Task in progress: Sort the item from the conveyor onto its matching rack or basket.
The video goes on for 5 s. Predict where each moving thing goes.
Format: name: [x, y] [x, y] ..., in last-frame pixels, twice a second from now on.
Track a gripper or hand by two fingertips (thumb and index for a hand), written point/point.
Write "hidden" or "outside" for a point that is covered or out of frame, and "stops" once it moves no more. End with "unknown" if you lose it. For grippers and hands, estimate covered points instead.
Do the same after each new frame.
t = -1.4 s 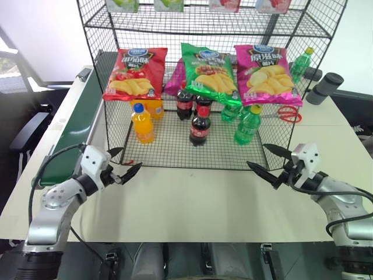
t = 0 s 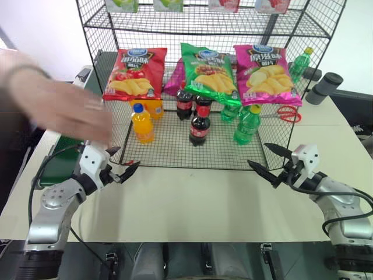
cola bottle with red cap: [200, 127] [154, 114] [97, 97] [25, 49] [79, 40] [96, 46] [91, 55] [86, 63] [80, 73] [74, 85] [65, 100]
left gripper: [121, 147]/[140, 162] [121, 149]/[139, 163] [120, 150]/[139, 164] [106, 149]/[128, 160] [47, 143]/[80, 140] [31, 146]/[68, 138] [40, 146]/[75, 140] [43, 146]/[79, 141] stops
right gripper: [265, 143]/[247, 160] [260, 141]/[243, 158] [256, 140]/[239, 157] [250, 139]/[234, 157] [242, 137]/[226, 155] [234, 138]/[219, 154] [219, 142]/[205, 162] [214, 139]/[200, 158] [214, 136]/[199, 155] [210, 137]/[196, 157] [200, 140]/[187, 162]
human hand: [100, 138]/[110, 144] [118, 107]/[132, 113] [64, 66]/[81, 71] [14, 9]/[27, 15] [67, 18]/[79, 18] [84, 29]/[99, 22] outside outside outside outside outside

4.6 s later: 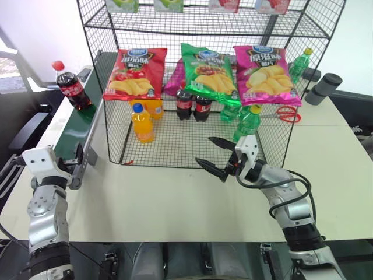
cola bottle with red cap: [72, 87] [63, 103] [54, 120] [44, 142] [36, 122] [145, 139] [188, 153] [193, 157] [198, 143] [201, 131] [196, 127]
left gripper: [44, 147]/[80, 142] [43, 148]/[78, 143] [40, 147]/[75, 141] [40, 144]/[67, 141] [30, 128]/[59, 124] [140, 146]/[159, 159] [185, 153]/[192, 176] [189, 156]/[197, 179] [166, 146]/[180, 167] [144, 136]/[164, 151] [146, 141]/[167, 155]
right gripper: [208, 138]/[195, 158] [198, 140]/[185, 163] [197, 140]/[185, 163] [196, 141]/[184, 164] [196, 142]/[184, 165] [196, 137]/[187, 159] [190, 143]/[179, 167] [190, 146]/[178, 166] [200, 134]/[184, 148] [206, 125]/[190, 131] [203, 120]/[185, 128]

